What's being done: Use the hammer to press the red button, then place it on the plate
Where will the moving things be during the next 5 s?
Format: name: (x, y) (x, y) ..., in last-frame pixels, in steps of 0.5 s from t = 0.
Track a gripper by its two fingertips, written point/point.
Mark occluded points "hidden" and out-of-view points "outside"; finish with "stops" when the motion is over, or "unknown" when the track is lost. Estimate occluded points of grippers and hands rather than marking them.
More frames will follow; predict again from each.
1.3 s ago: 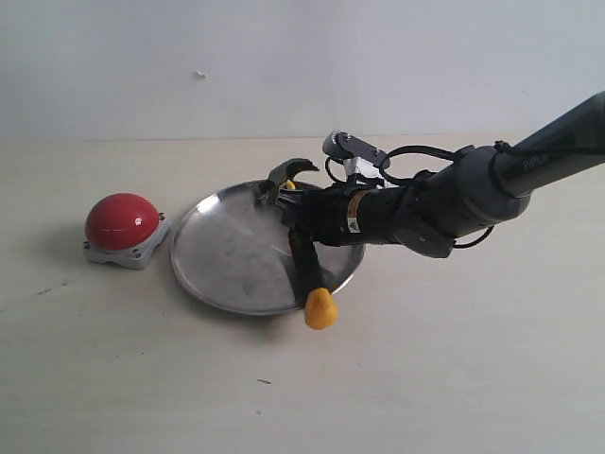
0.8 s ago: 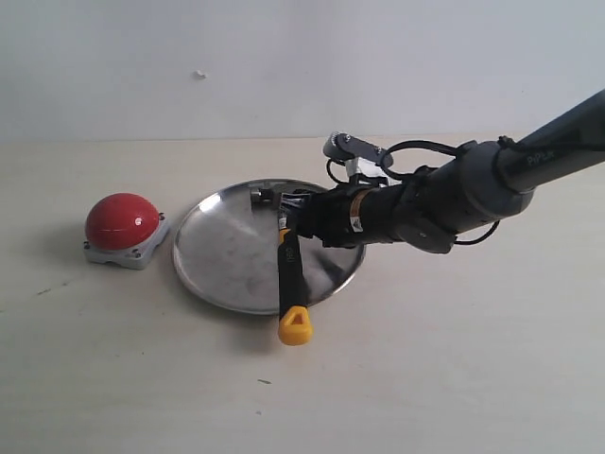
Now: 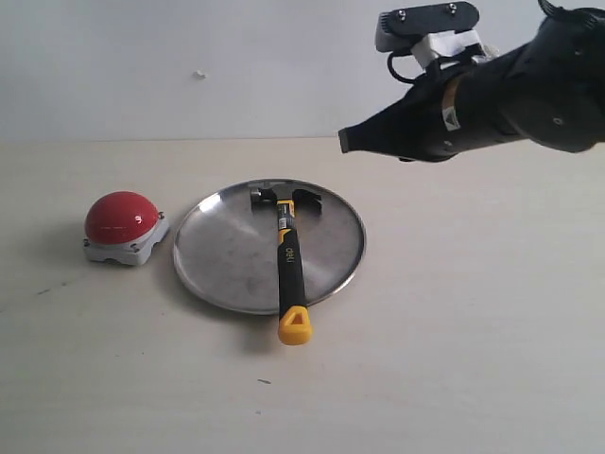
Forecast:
robot's right gripper: (385, 140)/(387, 140) (379, 115)/(379, 115) (418, 111)/(418, 111) (478, 127)/(478, 127) (480, 130)/(480, 130) outside outside outside outside stops

